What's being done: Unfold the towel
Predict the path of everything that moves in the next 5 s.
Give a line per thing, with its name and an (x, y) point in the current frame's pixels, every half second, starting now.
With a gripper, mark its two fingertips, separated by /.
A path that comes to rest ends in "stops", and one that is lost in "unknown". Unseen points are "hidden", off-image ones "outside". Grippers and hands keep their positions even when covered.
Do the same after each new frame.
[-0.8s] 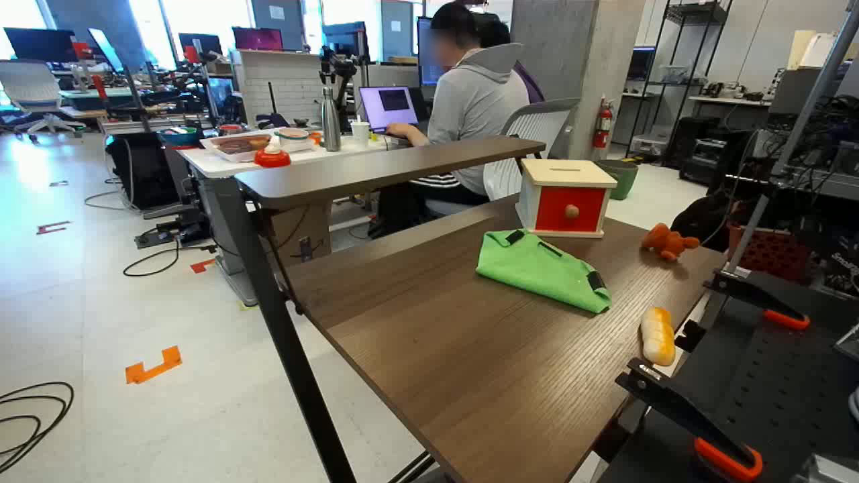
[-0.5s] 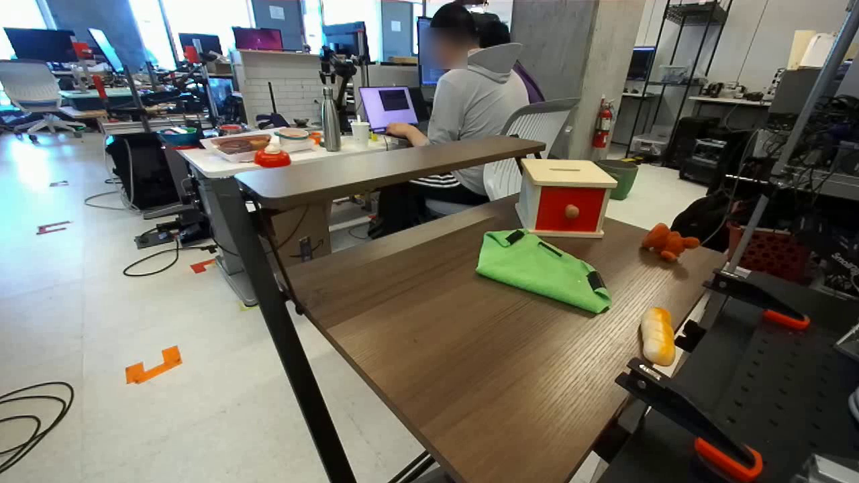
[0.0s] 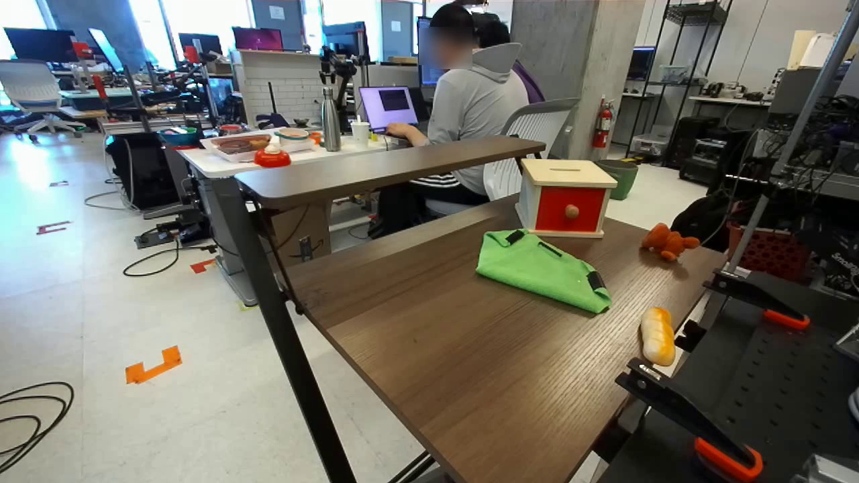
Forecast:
gripper: outside (807, 61)/(751, 60) (665, 138)/(615, 141) (611, 184)/(563, 186) (594, 206)/(549, 210) (589, 228)/(545, 233) (585, 241)/(544, 247) (574, 248)/(542, 253) (557, 253)/(550, 254) (555, 249)/(553, 249) (541, 227)/(539, 227)

